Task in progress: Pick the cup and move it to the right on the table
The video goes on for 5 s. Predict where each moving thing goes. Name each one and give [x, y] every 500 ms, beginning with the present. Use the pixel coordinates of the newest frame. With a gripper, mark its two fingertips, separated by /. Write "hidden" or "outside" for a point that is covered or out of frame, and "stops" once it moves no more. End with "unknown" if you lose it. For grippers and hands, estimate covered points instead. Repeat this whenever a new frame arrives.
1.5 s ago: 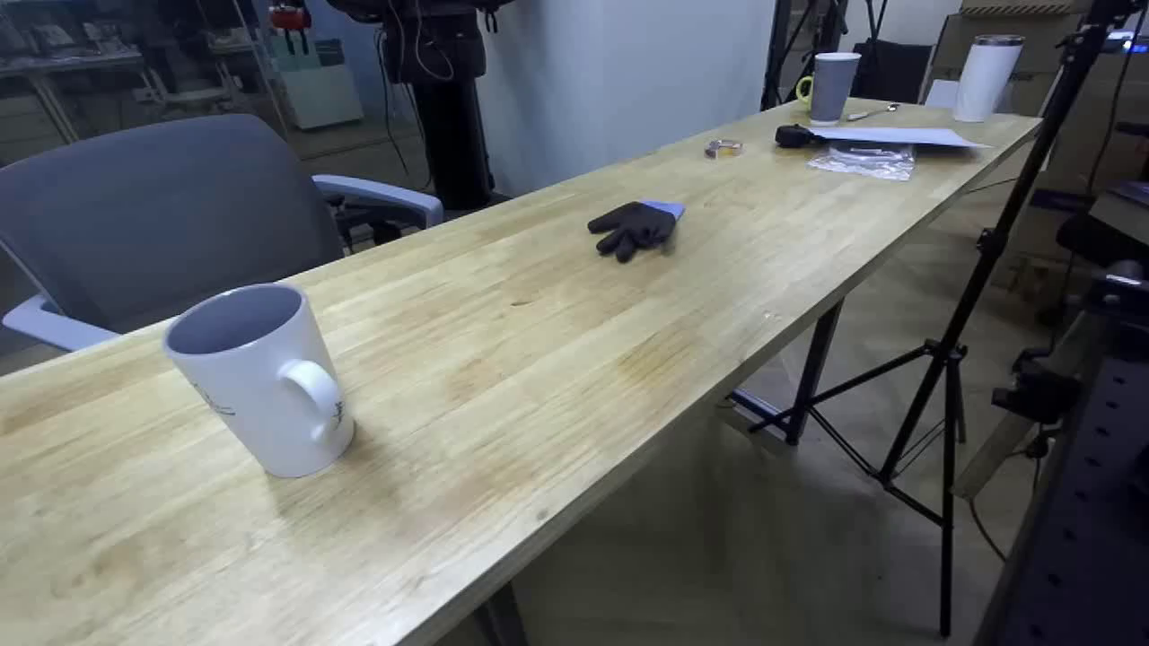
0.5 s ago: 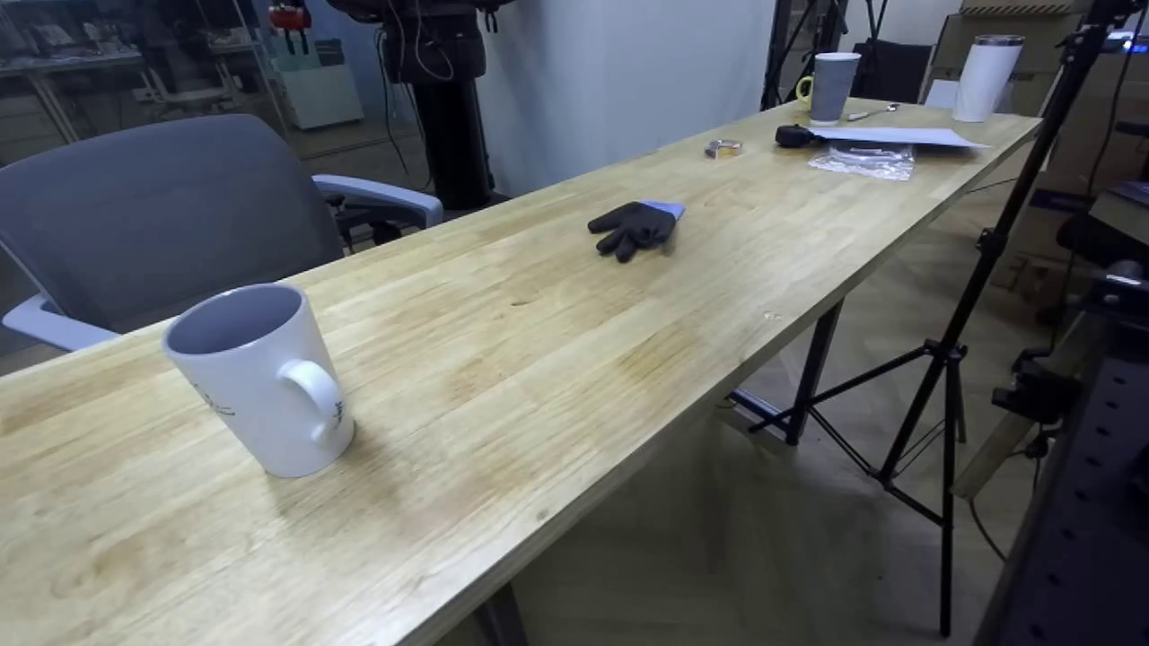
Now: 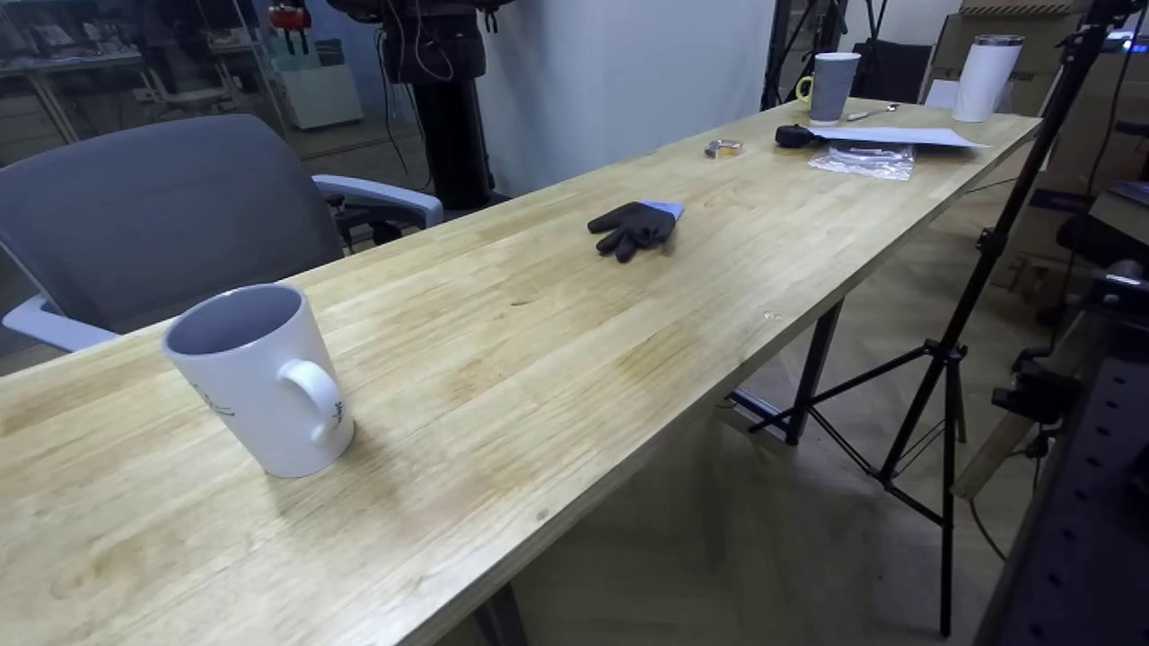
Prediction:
gripper: outside outside outside outside outside outside [294, 1]/[147, 20] [315, 51]/[179, 80] [328, 92]/[205, 129] [330, 97]/[211, 137] [334, 106]/[217, 147]

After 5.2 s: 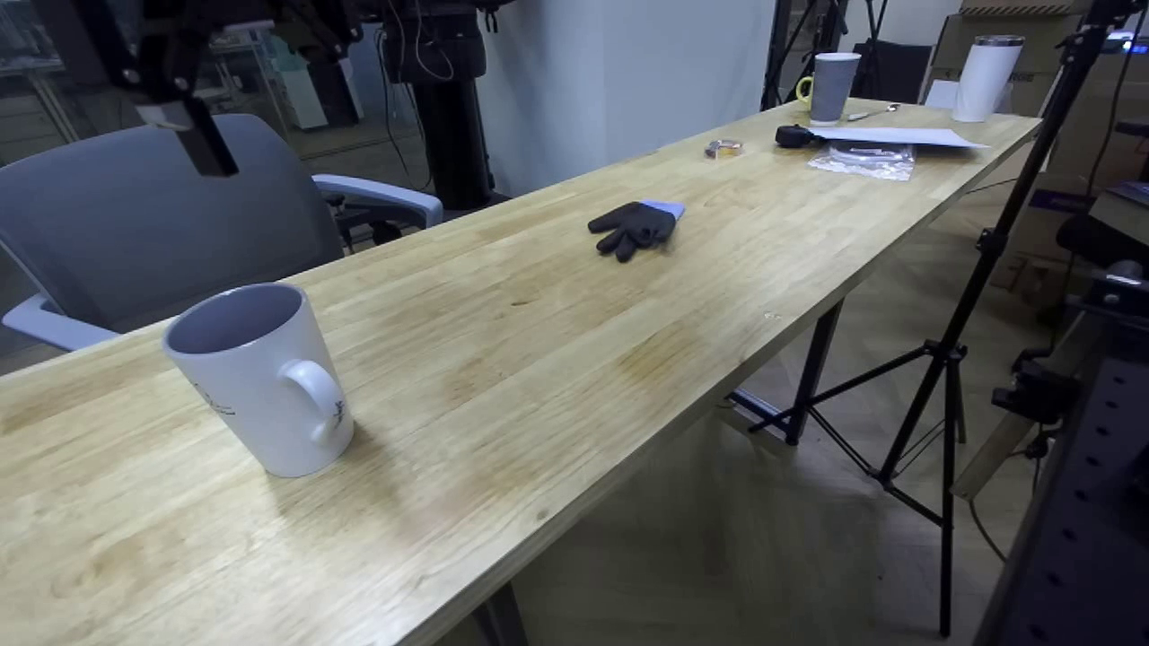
white mug with handle: [264, 377] [264, 377] [264, 377] [264, 377] [264, 377] [264, 377] [264, 377] [272, 370] [281, 363] [283, 351] [259, 322]
gripper: [339, 127]/[226, 171] [338, 180]/[234, 231] [350, 204]/[256, 253] [350, 238]/[264, 288] [347, 257]/[263, 309] [325, 280]/[236, 338] [328, 300]/[240, 361] [331, 319]/[289, 349] [336, 322]/[327, 329] [338, 319]/[329, 326] [298, 283]/[288, 289]

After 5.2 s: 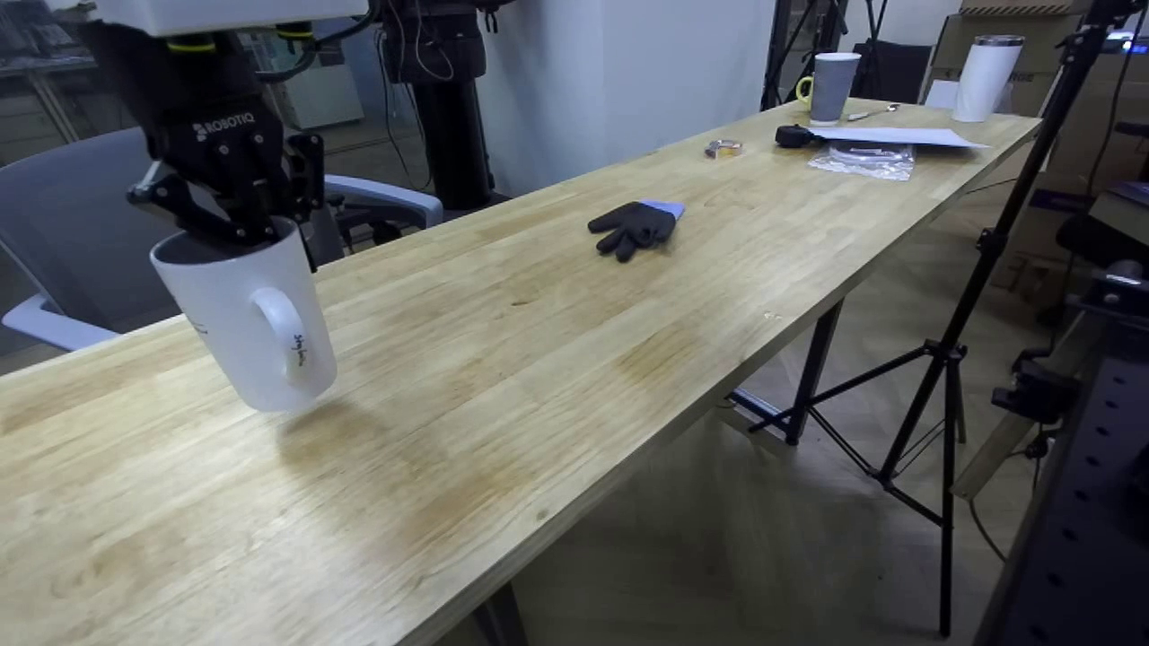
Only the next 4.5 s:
white mug with handle: [250, 310] [348, 287] [446, 263] [533, 240] [572, 225] [596, 228] [607, 237] stops
gripper: [306, 275]/[296, 281] [418, 253]/[411, 258] [513, 227]/[507, 232] [560, 210]/[555, 214] [598, 195]/[593, 199] [624, 201]/[619, 204] [635, 216]/[629, 220] [636, 214]/[627, 221] [636, 191]/[601, 214] [590, 94]/[535, 125]

